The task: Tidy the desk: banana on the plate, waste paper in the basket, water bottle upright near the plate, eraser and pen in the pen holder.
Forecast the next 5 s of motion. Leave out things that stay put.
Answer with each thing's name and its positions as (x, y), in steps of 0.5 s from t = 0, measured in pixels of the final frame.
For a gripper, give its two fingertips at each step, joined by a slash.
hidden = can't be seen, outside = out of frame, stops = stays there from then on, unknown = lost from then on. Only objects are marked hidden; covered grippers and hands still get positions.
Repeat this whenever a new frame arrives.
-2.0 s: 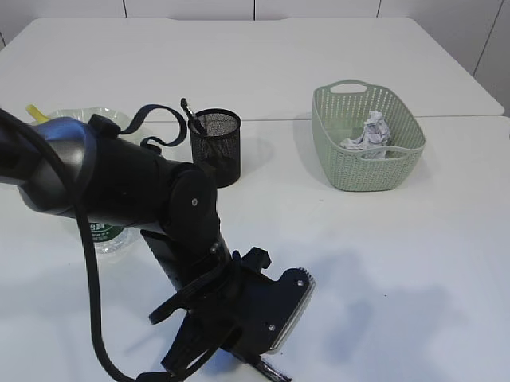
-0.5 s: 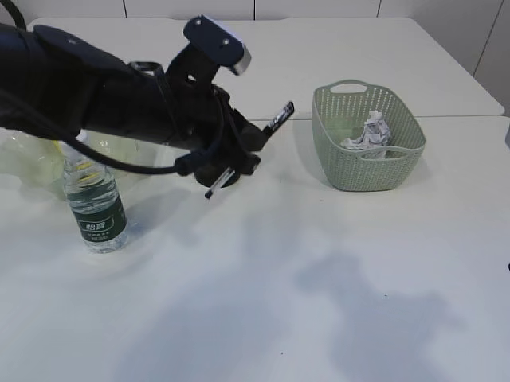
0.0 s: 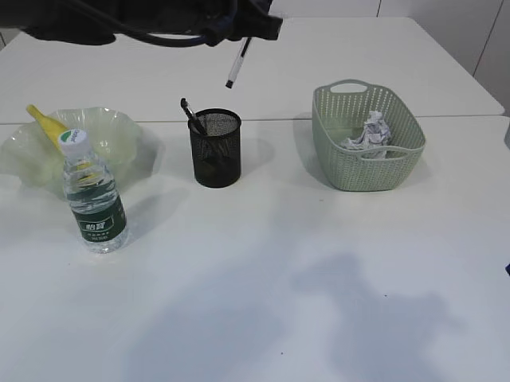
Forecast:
black and clear pen: (247, 38) (243, 50) (229, 64) (226, 83) (228, 100) (227, 116) (223, 133) stops
robot's left gripper: (257, 11)/(260, 11) (242, 32)/(245, 32) (216, 58)/(218, 58) (228, 66)/(230, 66) (230, 92)/(232, 92) (231, 96)/(233, 96) (229, 96)/(235, 97) (227, 96)/(236, 97) (220, 57)/(230, 58) outside outside

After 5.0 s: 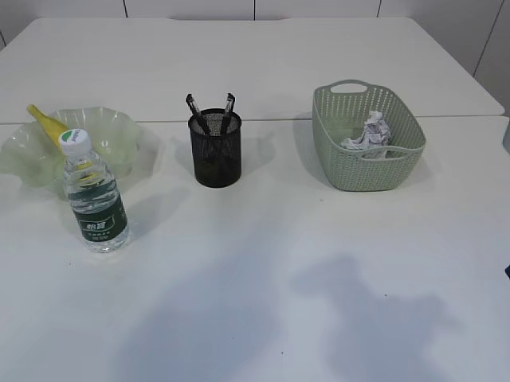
robot's left gripper: outside outside outside outside outside outside outside (261, 46)/(269, 46) (199, 133)/(207, 137) (126, 105)/(147, 111) outside
robot's right gripper: outside outside outside outside outside (508, 279)/outside (508, 279)/outside (508, 279)/outside (507, 277)/outside (498, 248)/outside outside

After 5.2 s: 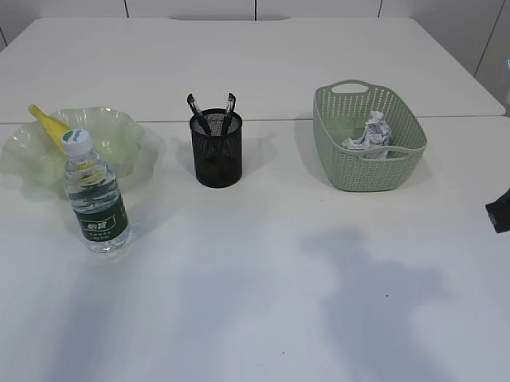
robot's right gripper: (508, 215)/outside outside outside outside stops

